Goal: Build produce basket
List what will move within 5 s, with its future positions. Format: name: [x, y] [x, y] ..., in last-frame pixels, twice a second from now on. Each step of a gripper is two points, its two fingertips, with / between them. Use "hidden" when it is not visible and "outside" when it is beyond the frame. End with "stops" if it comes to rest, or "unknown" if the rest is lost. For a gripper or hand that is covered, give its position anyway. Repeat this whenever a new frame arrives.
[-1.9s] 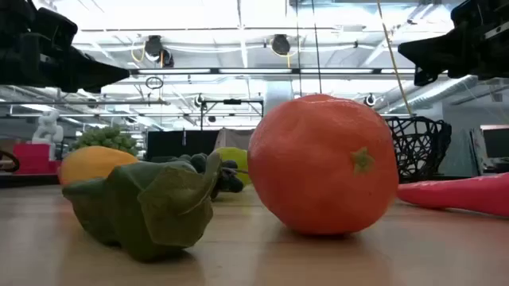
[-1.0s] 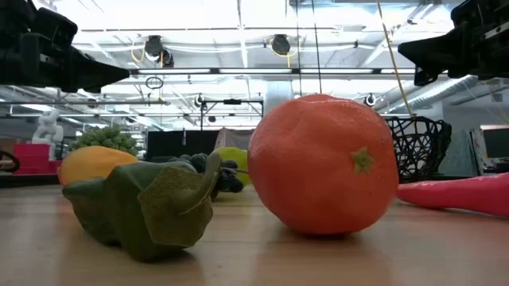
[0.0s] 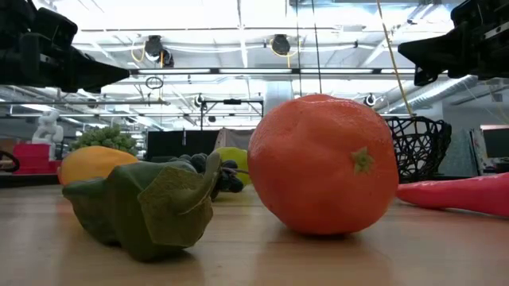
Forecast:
robot's left gripper: [129, 75]/[128, 74] [129, 75]/[128, 74] [129, 75]/[128, 74] [129, 75]/[128, 74] [129, 74]/[128, 74] [129, 74]/[128, 73] [129, 74]/[128, 73] [129, 68]/[128, 66] [133, 16]/[132, 14] outside outside
robot's right gripper: [401, 53]/[401, 53] [401, 53]/[401, 53] [401, 53]/[401, 53] [401, 53]/[401, 53] [401, 51]/[401, 51] [400, 10]/[400, 10] outside outside outside outside outside

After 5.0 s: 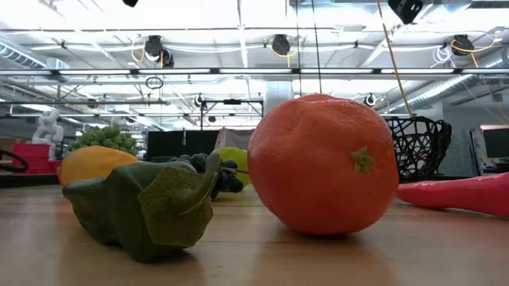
red-orange carrot with green leaves: [476, 195] [476, 195] [476, 195] [476, 195] [476, 195] [474, 195] [473, 181] [468, 110] [387, 34] [361, 41] [355, 43]
robot's left gripper: outside outside outside outside outside outside outside outside outside [295, 14]/outside [304, 10]/[308, 4]
robot's right gripper: outside [412, 33]/[406, 48] [410, 61]/[402, 77] [456, 87]/[441, 103] [475, 118]/[437, 134] [489, 199]/[459, 200] [503, 206]/[487, 205] [483, 75]/[469, 91] [354, 29]/[350, 34] [329, 31]/[324, 36] [323, 28]/[319, 33]

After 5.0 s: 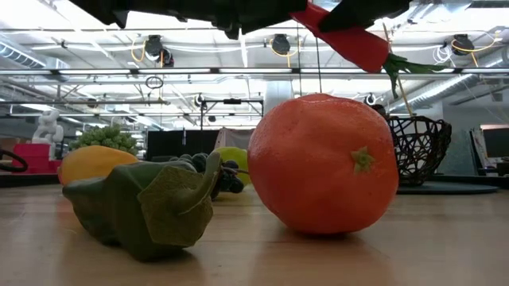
red-orange carrot with green leaves: [355, 43] [350, 92] [346, 141] [342, 180] [342, 180] [342, 180] [342, 180] hidden hidden hidden [348, 143]
robot's left gripper: [304, 10]/[308, 4] outside outside [262, 6]/outside [259, 45]/[261, 41] [261, 46]/[263, 42] [261, 46]/[262, 42] [261, 46]/[262, 41] [263, 41]/[264, 36] [264, 39]/[264, 34] [279, 24]/[278, 18]
robot's right gripper: [323, 28]/[319, 33] outside outside [365, 96]/[357, 96] [382, 132]/[380, 135] [381, 147]/[380, 144] [366, 157]/[369, 152] [360, 171]/[366, 162] [363, 183]/[369, 176] [374, 181]/[375, 181] [387, 125]/[387, 125]

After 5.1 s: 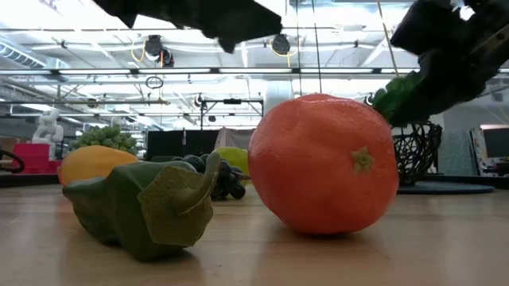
red-orange carrot with green leaves: [348, 143] [353, 84] [336, 56] [319, 28] [315, 10] [331, 9] [337, 7] [337, 7] [338, 9] [339, 12] [339, 15]
robot's left gripper: [286, 27]/[285, 20] [334, 68]/[346, 60] [357, 73]/[369, 69] [335, 40]/[341, 34] outside outside outside outside outside [301, 30]/[311, 13] [291, 30]/[295, 16]
robot's right gripper: [394, 117]/[394, 117] [383, 47]/[383, 47] [380, 39]/[380, 39] outside/[378, 20] [370, 7]/[359, 27] [352, 9]/[344, 26] [339, 6]/[333, 23] outside/[331, 8] outside/[336, 3] [346, 18]/[344, 27] [336, 29]/[337, 36]

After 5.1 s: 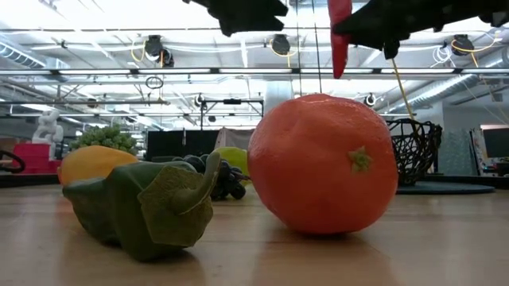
red-orange carrot with green leaves: [340, 16] [317, 44] [312, 81] hidden hidden hidden hidden hidden hidden hidden hidden
white fennel bulb with green stalks: hidden hidden hidden hidden hidden hidden hidden hidden hidden [183, 159] [184, 109]
robot's left gripper: [282, 27]/[286, 14] [273, 41]/[275, 31] [270, 45]/[272, 36] [269, 46]/[272, 36] [269, 47]/[271, 37] [234, 82]/[240, 82] [207, 109]/[214, 113] [182, 140]/[195, 145] [173, 162]/[185, 173] [181, 169]/[188, 177] [192, 108]/[194, 109]
robot's right gripper: [334, 30]/[336, 37] [311, 62]/[314, 65] [319, 114]/[322, 115] [315, 147]/[319, 147] [315, 149]/[322, 149] [323, 93]/[329, 99] [369, 43]/[368, 59] [363, 39]/[360, 55] [360, 43]/[358, 59] stops

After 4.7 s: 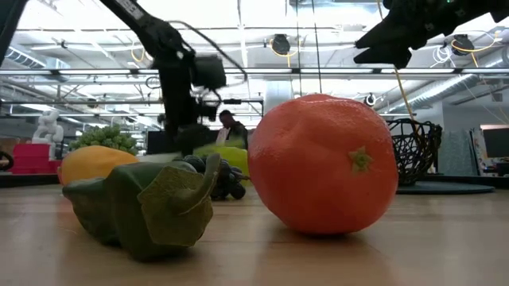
white fennel bulb with green stalks: [183, 159] [185, 76] [191, 2] [229, 6] [268, 10] [279, 7] [277, 6] [277, 7] [306, 17] [337, 35] [344, 79]
robot's left gripper: [186, 155]/[191, 159] [190, 67]/[192, 66] outside outside outside outside outside outside outside outside outside
robot's right gripper: [358, 45]/[356, 59] [356, 42]/[355, 56] outside/[325, 19] outside outside outside outside outside outside [334, 38]/[338, 41] [340, 93]/[346, 95]

